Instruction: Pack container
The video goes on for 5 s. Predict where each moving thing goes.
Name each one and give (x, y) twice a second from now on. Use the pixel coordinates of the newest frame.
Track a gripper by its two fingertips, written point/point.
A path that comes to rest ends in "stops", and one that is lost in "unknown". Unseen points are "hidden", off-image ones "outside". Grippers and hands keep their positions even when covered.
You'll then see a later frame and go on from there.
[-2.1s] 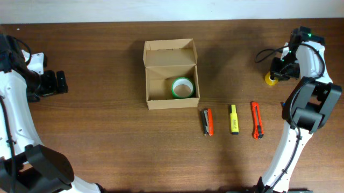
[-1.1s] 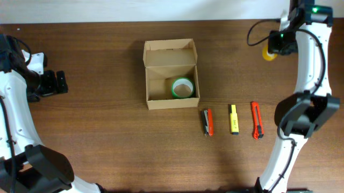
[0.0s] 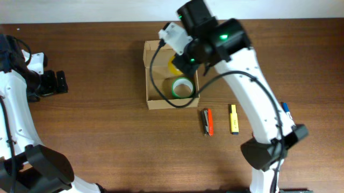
small yellow tape roll: (176, 65) (173, 78) (178, 82) (184, 86) (184, 89) stops
robot's right gripper: (178, 61)/(178, 61) (175, 74)/(175, 74) (190, 79)/(190, 79) (186, 82)/(187, 81) (180, 87)/(187, 81) (180, 84)/(189, 77) (213, 45)/(228, 38) (280, 83)/(304, 80) (292, 104)/(311, 101) (277, 117)/(294, 115) (280, 118)/(296, 116)

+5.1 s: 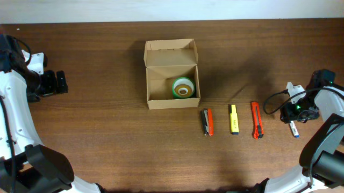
blue and white marker: (290, 120) (290, 120) (290, 120) (290, 120) (290, 119) (294, 106) (291, 66) (242, 37) (189, 55) (181, 73) (174, 83)
robot's right gripper: (282, 119)/(298, 117) (286, 120)/(302, 119) (284, 123)/(299, 121) (285, 124)/(295, 123) (290, 122)/(291, 122) (288, 112)/(288, 112) (305, 66)/(305, 66) (231, 33)/(231, 33) (189, 59)/(189, 59) (182, 75)/(182, 75) (174, 85)/(174, 85)

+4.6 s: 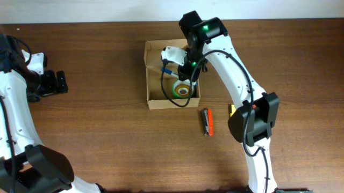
blue and white marker: (180, 77) (172, 85) (169, 87) (169, 90) hidden hidden hidden hidden hidden hidden hidden
robot's right gripper: (181, 78)/(181, 78) (175, 85)/(175, 84) (173, 85)/(173, 85) (173, 92)/(173, 92) (176, 98)/(176, 95) (173, 97)/(175, 91) (187, 63)/(197, 52) (271, 81)/(290, 79) (260, 121)/(276, 122) (249, 127)/(263, 126) (248, 124)/(262, 123)

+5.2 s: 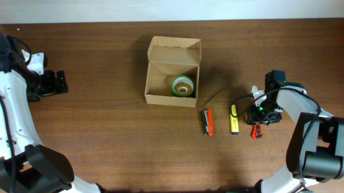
orange utility knife: (256, 120) (257, 121) (259, 113) (266, 77) (233, 29) (172, 69) (172, 80) (172, 88) (170, 91) (168, 93) (168, 93)
robot's right gripper: (249, 123)/(262, 121) (256, 121)/(257, 121) (257, 112)/(259, 112) (264, 72)/(266, 71) (226, 32)/(227, 31) (173, 68)/(173, 66) (173, 79)/(173, 77) (175, 88)/(175, 87) (172, 94)/(173, 90) (169, 88)/(172, 80) (200, 39)/(210, 31)

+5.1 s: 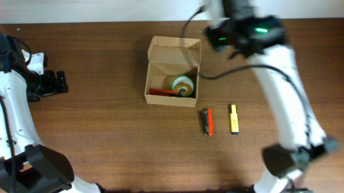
yellow highlighter: (234, 120) (234, 120) (234, 120) (234, 120) (234, 120) (233, 120) (237, 101) (241, 79) (236, 48) (199, 55) (176, 77)
robot's right gripper: (217, 32)/(229, 25) (250, 99)/(266, 97) (236, 111)/(249, 112) (227, 116)/(240, 118) (227, 117)/(239, 118) (232, 119)/(236, 119) (232, 119)/(235, 120) (236, 91)/(239, 91) (241, 35)/(244, 34) (186, 58)/(188, 56) (171, 79)/(172, 77)

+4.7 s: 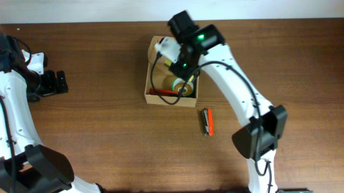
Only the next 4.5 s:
yellow highlighter: (180, 71) (173, 81) (173, 88) hidden hidden hidden hidden hidden hidden hidden
robot's right gripper: (177, 72)/(178, 70) (172, 81)/(172, 79) (171, 89)/(171, 88) (168, 96)/(170, 88) (167, 90)/(172, 78) (199, 57)/(217, 40) (215, 105)/(234, 101) (206, 115)/(222, 115) (202, 125)/(219, 122) (197, 121)/(214, 119)

